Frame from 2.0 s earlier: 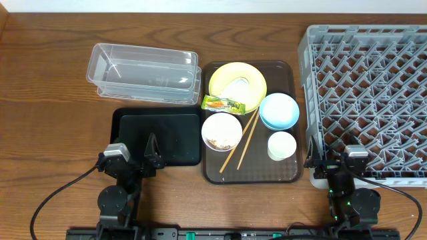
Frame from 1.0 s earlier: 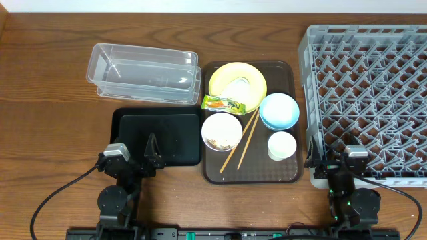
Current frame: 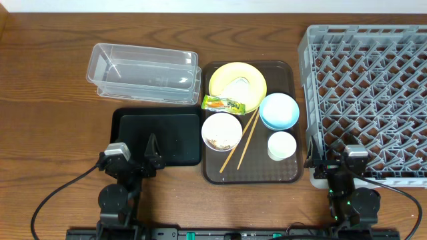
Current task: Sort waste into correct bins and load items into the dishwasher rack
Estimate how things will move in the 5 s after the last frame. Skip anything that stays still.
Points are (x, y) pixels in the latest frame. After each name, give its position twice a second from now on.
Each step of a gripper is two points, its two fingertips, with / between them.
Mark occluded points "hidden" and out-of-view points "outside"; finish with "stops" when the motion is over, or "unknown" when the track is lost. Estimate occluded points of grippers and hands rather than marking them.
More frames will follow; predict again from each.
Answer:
crumpled white napkin: (236, 89) (236, 89) (236, 89) (237, 89) (238, 89) (239, 89) (207, 63) hidden (169, 79) stops
robot's left gripper: (120, 139)/(153, 136) (120, 132)/(155, 126) (132, 112)/(166, 106) (193, 64)/(223, 76) (230, 73)/(253, 87) (237, 87)/(244, 91) (219, 58)/(221, 59) (159, 68)/(179, 61) (209, 84)/(233, 102) (227, 92)/(240, 116) (227, 92)/(238, 111)
robot's right gripper: (312, 138)/(348, 137) (315, 131)/(351, 132) (313, 126)/(349, 127) (312, 126)/(348, 127) (311, 126)/(347, 127) stops

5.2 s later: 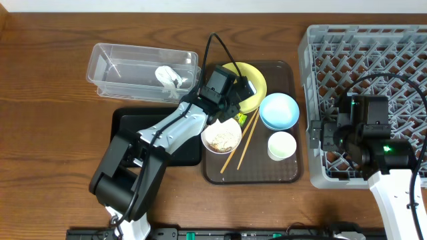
yellow-green snack wrapper: (226, 112) (226, 112) (226, 113) (226, 113) (227, 113) (230, 115) (230, 115) (230, 115) (230, 117) (230, 117) (209, 87)
white bowl: (221, 134) (221, 134) (221, 134) (221, 134) (221, 134) (221, 134) (221, 134) (221, 134) (221, 148) stops
rice and food scraps: (222, 141) (222, 141) (222, 141) (222, 141) (222, 141) (222, 141) (222, 141) (222, 141) (222, 155) stops
robot's left gripper: (233, 97)/(234, 99) (214, 87)/(224, 91) (201, 97)/(219, 94) (202, 98)/(220, 95) (204, 99)/(218, 97) (220, 101)/(221, 101) (219, 101)/(234, 113) (223, 95)/(233, 113) (220, 104)/(229, 122) (224, 113)/(224, 114) (216, 90)/(217, 90)

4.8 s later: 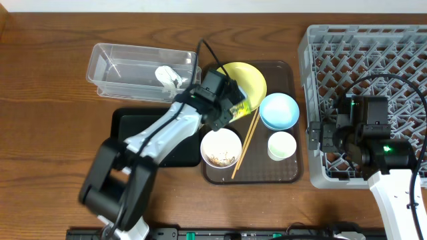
yellow-green snack wrapper: (232, 112) (175, 51) (152, 76) stops
robot's left gripper: (224, 111)/(224, 111) (166, 60)/(167, 60) (141, 69)/(153, 63) (156, 112)/(179, 105) (215, 127)/(236, 132) (235, 148)/(249, 153) (238, 148)/(249, 152) (240, 157)/(251, 161) (241, 162)/(247, 165) (242, 162)/(243, 162) (243, 154)/(244, 154)

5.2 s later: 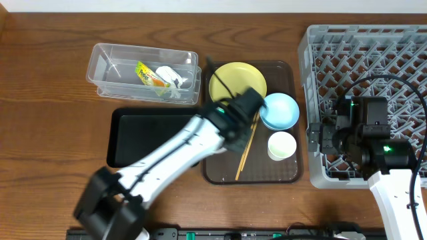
white bowl: (215, 135) (181, 120) (169, 126) (163, 122) (161, 116) (161, 113) (189, 117) (220, 125) (225, 132) stops
rice and food scraps: hidden (177, 127) (158, 137) (152, 139) stops
white cup: (282, 146) (282, 146) (282, 146) (282, 146) (282, 146) (282, 146) (282, 146) (282, 146) (282, 146) (282, 146) (271, 139)
robot's left gripper: (234, 139)/(235, 140) (194, 113)/(195, 113) (165, 115)/(165, 115) (152, 106)/(152, 105) (151, 104)/(151, 103) (149, 100)/(149, 99) (189, 103)/(189, 103) (240, 131)/(241, 131) (235, 133)/(249, 138) (262, 124)/(276, 132) (266, 146)/(266, 147)

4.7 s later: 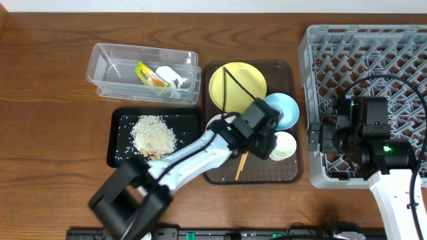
white cup: (282, 146) (264, 135) (265, 114) (266, 98) (266, 100) (266, 101) (292, 110) (368, 123) (375, 141) stops
robot's left gripper: (267, 139)/(277, 145) (254, 131)/(254, 131) (246, 85)/(246, 85) (255, 102)/(256, 102) (256, 104)/(256, 103) (253, 104)/(257, 103) (193, 109)/(209, 107) (154, 105)/(174, 103) (154, 106)/(174, 104) (153, 107)/(175, 105) (132, 126)/(154, 119)
robot's right gripper: (309, 132)/(344, 133) (309, 122)/(344, 122) (266, 127)/(287, 112) (255, 116)/(265, 92) (267, 113)/(270, 93) (267, 112)/(271, 96) (290, 117)/(305, 113) (361, 121)/(383, 127) (369, 135)/(389, 143) (357, 128)/(390, 143) (308, 87)/(333, 87)

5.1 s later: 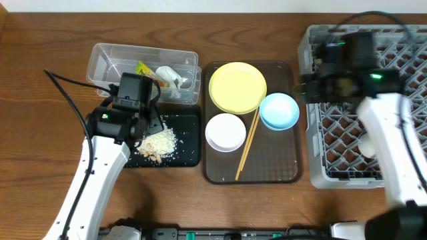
light blue bowl: (279, 111) (279, 111) (282, 113) (282, 107) (281, 101) (291, 84) (330, 35) hidden hidden hidden (332, 61)
robot's right gripper: (294, 90)/(317, 88) (281, 107)/(296, 107) (282, 113)/(297, 114) (286, 93)/(305, 93) (290, 112)/(292, 112) (313, 83)/(313, 83) (370, 31)/(370, 31) (367, 39)/(367, 39) (368, 47)/(368, 47) (344, 59)/(347, 59) (305, 75)/(324, 73)

